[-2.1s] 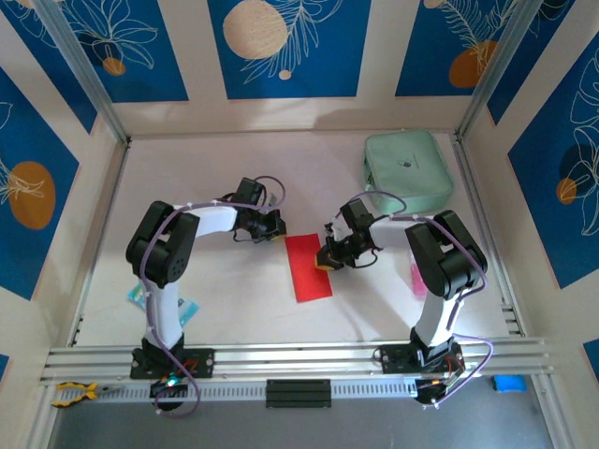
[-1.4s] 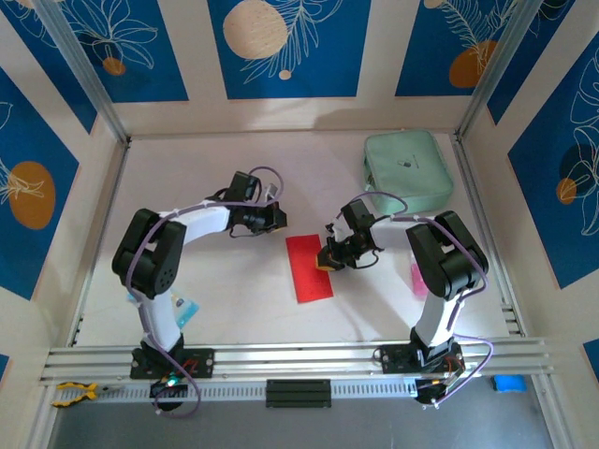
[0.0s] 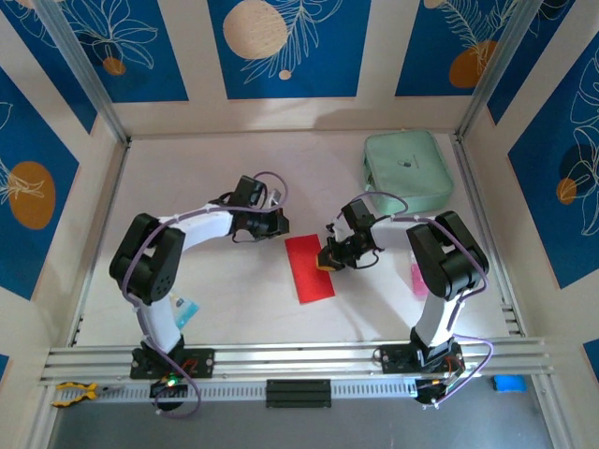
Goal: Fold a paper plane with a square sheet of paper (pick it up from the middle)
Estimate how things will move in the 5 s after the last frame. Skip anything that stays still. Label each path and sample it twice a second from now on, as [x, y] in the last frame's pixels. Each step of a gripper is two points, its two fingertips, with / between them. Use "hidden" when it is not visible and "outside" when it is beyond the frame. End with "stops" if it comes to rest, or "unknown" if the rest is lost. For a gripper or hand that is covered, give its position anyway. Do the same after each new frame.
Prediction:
robot's left gripper: [290, 232]/[290, 232] [295, 258]/[295, 258] [296, 254]/[296, 253] [305, 268]/[305, 268] [302, 274]/[302, 274] [309, 292]/[310, 292] [310, 276]/[311, 276] [301, 245]/[302, 245] [300, 251]/[300, 251] stops
robot's right gripper: [319, 267]/[319, 267] [319, 267]/[319, 267] [320, 268]/[321, 268] [320, 268]/[321, 268] [320, 268]/[321, 268] [320, 268]/[321, 268] [318, 256]/[324, 258] [320, 282]/[330, 286] [326, 290]/[337, 295] [323, 287]/[332, 292] [318, 276]/[326, 282]

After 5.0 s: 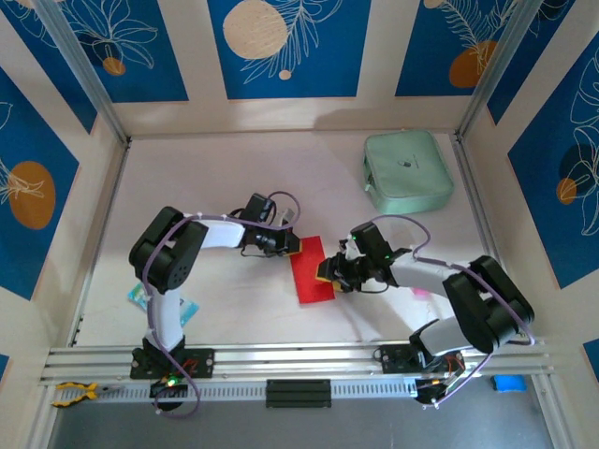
red paper sheet: [312, 269] [313, 269] [313, 270] [313, 271] [313, 271] [312, 272] [312, 272] [311, 269] [312, 257] stops
robot's left gripper: [300, 251]/[301, 250] [301, 250]/[302, 250] [296, 237]/[309, 235] [273, 230]/[288, 232] [243, 242]/[269, 248] [235, 246]/[261, 253] [245, 251]/[269, 258] [257, 261]/[276, 267] [267, 260]/[286, 267] [298, 274]/[314, 292] [307, 276]/[321, 303]
robot's right gripper: [318, 276]/[326, 282] [320, 273]/[323, 276] [324, 270]/[324, 270] [326, 268]/[326, 268] [323, 277]/[323, 277] [322, 278]/[323, 278] [318, 274]/[323, 277] [319, 266]/[320, 267] [322, 250]/[323, 250] [317, 250]/[319, 251] [316, 248]/[318, 251]

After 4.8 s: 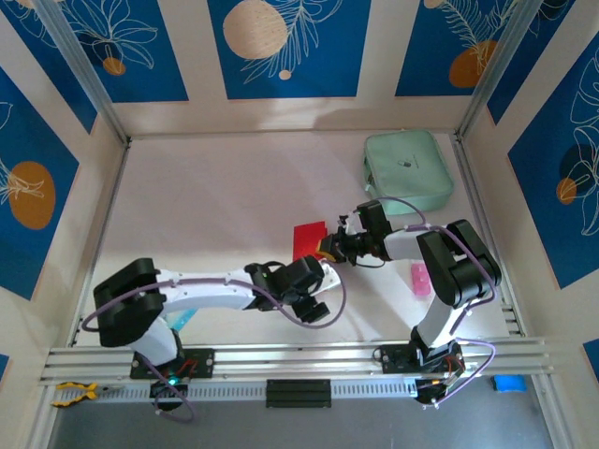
robot's left gripper: [309, 279]/[323, 306] [309, 272]/[320, 296] [314, 275]/[321, 291] [318, 283]/[318, 283] [319, 276]/[319, 276] stops
robot's right gripper: [317, 250]/[319, 252] [316, 248]/[318, 250] [316, 249]/[319, 252] [317, 249]/[319, 251] [323, 247]/[327, 251] [335, 263]/[337, 264] [325, 276]/[325, 276] [323, 274]/[323, 274] [323, 275]/[323, 275] [326, 281]/[326, 281] [330, 279]/[331, 279]

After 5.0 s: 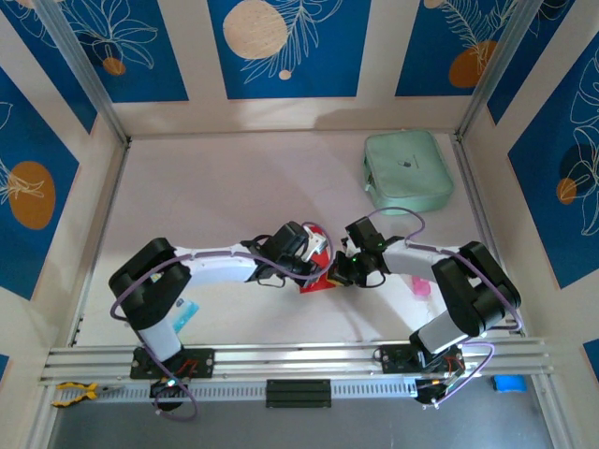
robot's left gripper: [317, 273]/[318, 273] [318, 272]/[319, 272] [314, 267]/[315, 267] [308, 266]/[309, 267] [303, 268]/[304, 268] [301, 268]/[301, 268] stops

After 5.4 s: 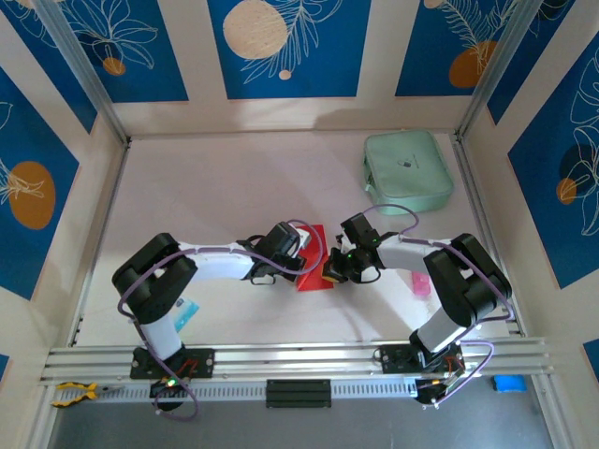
robot's right gripper: [325, 276]/[325, 277] [325, 276]/[325, 277] [316, 257]/[317, 257] [312, 256]/[313, 257] [315, 264]/[315, 264] [317, 260]/[317, 260] [320, 260]/[320, 260] [325, 254]/[326, 255] [323, 246]/[323, 246] [315, 265]/[316, 265] [315, 266]/[316, 266]

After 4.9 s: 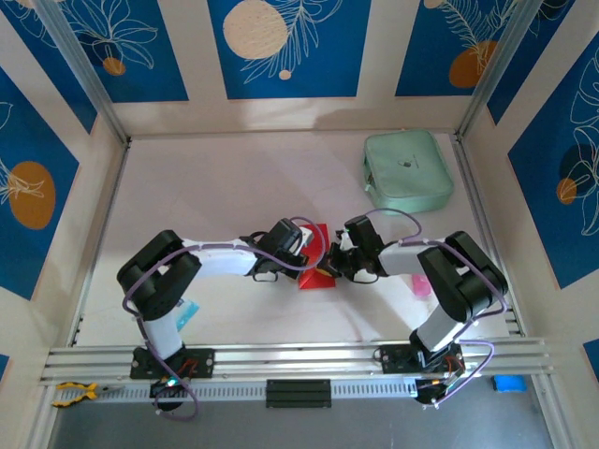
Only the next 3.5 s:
robot's left gripper: [301, 265]/[302, 265] [301, 265]/[302, 265] [301, 265]/[302, 265] [302, 265]/[302, 265] [302, 265]/[302, 265] [301, 265]/[302, 265] [304, 259]/[305, 259] [317, 276]/[317, 276]
robot's right gripper: [317, 267]/[317, 268] [312, 268]/[312, 269] [317, 254]/[318, 255] [328, 254]/[328, 255] [318, 253]/[319, 253] [318, 263]/[319, 263] stops

